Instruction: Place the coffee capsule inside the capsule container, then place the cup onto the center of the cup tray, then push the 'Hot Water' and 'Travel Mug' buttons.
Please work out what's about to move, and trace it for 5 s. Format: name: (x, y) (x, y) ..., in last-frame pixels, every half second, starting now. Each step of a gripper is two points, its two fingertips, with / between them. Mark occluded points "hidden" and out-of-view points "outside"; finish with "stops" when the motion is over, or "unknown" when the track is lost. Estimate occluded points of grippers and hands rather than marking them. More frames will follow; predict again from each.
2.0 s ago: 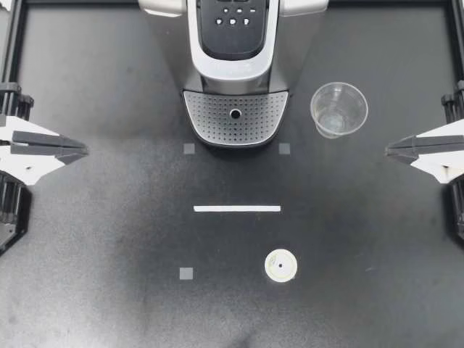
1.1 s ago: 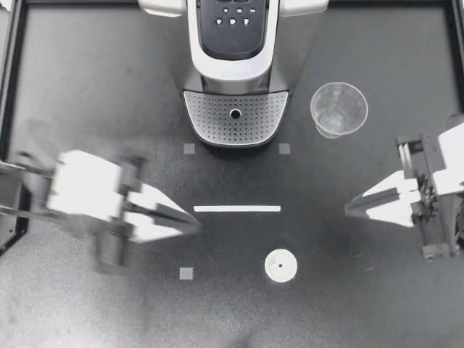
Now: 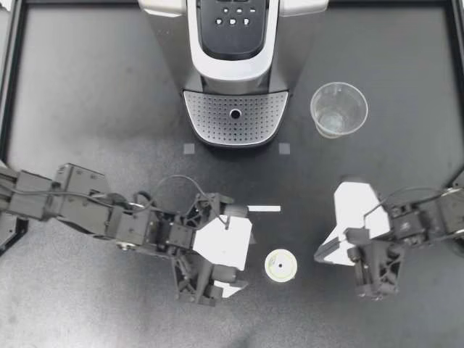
white coffee capsule: (281, 265) (281, 265) (281, 265) (281, 265) (281, 265) (278, 264) (264, 259) (236, 250) (217, 247) (213, 245) (213, 244)
robot's left gripper: (255, 237)/(247, 290) (264, 240)/(256, 292) (275, 237)/(268, 289) (283, 239)/(276, 290) (288, 241)/(281, 292) (287, 249)/(283, 282) (270, 244)/(266, 278) (238, 234)/(234, 269) (215, 230)/(211, 265) stops
robot's right gripper: (320, 259)/(320, 257) (312, 264)/(312, 263) (307, 268)/(306, 266) (304, 269)/(304, 267) (301, 270)/(301, 268) (301, 270)/(301, 268) (302, 255)/(302, 253) (271, 138)/(271, 137) (234, 104)/(234, 102) (240, 74)/(241, 73) (256, 33)/(256, 32)

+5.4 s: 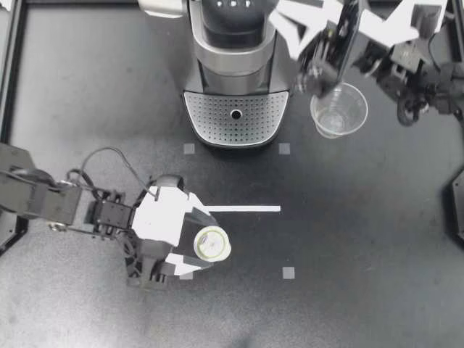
white coffee capsule: (212, 244) (208, 188) (206, 133) (219, 93) (223, 76) (228, 75) (233, 68) (233, 65) (233, 64) (233, 63) hidden
silver and black coffee machine lid: (233, 28) (233, 21) (233, 11) (233, 11) (233, 11) (233, 11) (233, 11) (233, 11) (233, 12) (233, 13) (233, 19)
robot's left gripper: (215, 228)/(210, 264) (211, 175)/(202, 213) (206, 110)/(200, 151) (215, 74)/(210, 114) (219, 55)/(218, 95) (227, 58)/(225, 97) (226, 44)/(226, 103) (200, 63)/(208, 127) (155, 137)/(156, 170) (140, 157)/(140, 168) (137, 158)/(137, 170)

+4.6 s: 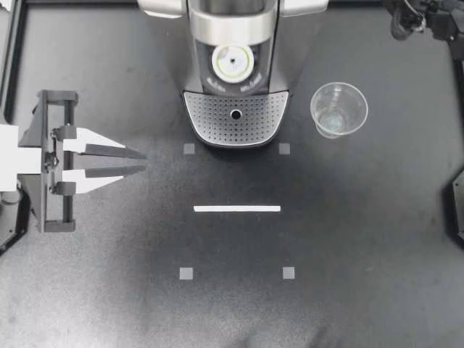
clear plastic cup: (339, 110) (339, 110) (339, 110) (339, 110) (339, 110) (339, 110) (339, 110) (339, 110) (337, 112) (318, 113) (294, 110)
silver and black coffee machine lid: (233, 13) (233, 21) (233, 29) (233, 36) stops
robot's left gripper: (139, 156)/(139, 168) (137, 158)/(137, 170) (138, 159)/(138, 170) (138, 161)/(138, 173) (138, 164)/(138, 175) (137, 166)/(137, 177) (138, 168)/(137, 179) stops
robot's right gripper: outside outside (252, 21)/(253, 19) (303, 25)/(304, 25) (371, 80)/(372, 80) (382, 106)/(388, 106) (369, 112)/(388, 115) (360, 110)/(381, 114) (365, 112)/(370, 113) (350, 109)/(351, 110) (308, 104)/(309, 104)

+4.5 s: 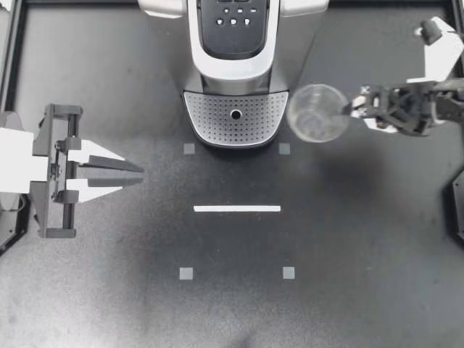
clear plastic cup: (318, 113) (294, 110) (271, 107) (248, 104) stops
robot's left gripper: (138, 170)/(137, 181) (137, 171)/(136, 182) (130, 171)/(130, 182) (126, 169)/(125, 180) (126, 170)/(125, 181) (126, 170)/(125, 181) (131, 155)/(131, 164) (160, 143)/(161, 153) (167, 151)/(167, 162) (167, 156)/(167, 166) (167, 159)/(166, 170)
robot's right gripper: (350, 109)/(351, 110) (308, 104)/(309, 104) (282, 101)/(283, 102) (278, 98)/(280, 99) (265, 93)/(282, 99) (275, 95)/(293, 100) (295, 116)/(307, 102) (297, 144)/(298, 129) (294, 151)/(294, 138) (293, 153)/(293, 140) (295, 155)/(294, 141)

